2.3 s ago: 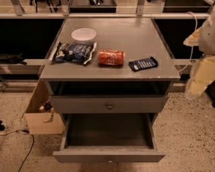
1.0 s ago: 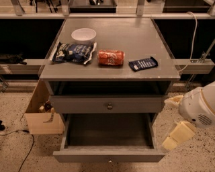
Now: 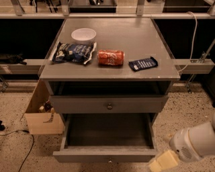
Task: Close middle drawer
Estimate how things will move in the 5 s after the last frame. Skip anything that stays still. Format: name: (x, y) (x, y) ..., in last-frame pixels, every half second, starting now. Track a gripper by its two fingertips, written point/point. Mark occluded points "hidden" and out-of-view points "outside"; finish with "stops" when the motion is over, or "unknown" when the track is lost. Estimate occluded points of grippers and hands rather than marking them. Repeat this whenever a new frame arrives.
robot gripper with yellow fingers: (164, 138)/(148, 168) (162, 142)/(142, 167) (160, 144)/(141, 168) (157, 145)/(141, 171) (153, 147)/(140, 171) (150, 149)/(139, 171) (147, 152)/(137, 171) (144, 155)/(134, 171) (140, 159)/(130, 171) (136, 163)/(126, 171) (132, 158)/(121, 171)

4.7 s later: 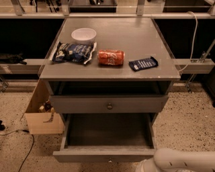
gray drawer with metal knob: (110, 137) (110, 133) (110, 131) (110, 131) (110, 131) (110, 129) (110, 127) (110, 127) (110, 122) (110, 118) (110, 118)
robot gripper with yellow fingers: (135, 164)/(125, 171) (130, 155)/(120, 171) (129, 152)/(118, 171) (125, 155)/(118, 169) (121, 156)/(119, 161) (121, 153)/(119, 156) (121, 149)/(119, 152) (122, 147)/(119, 154) (126, 140)/(117, 157) (128, 134)/(116, 158) (126, 131)/(114, 155)

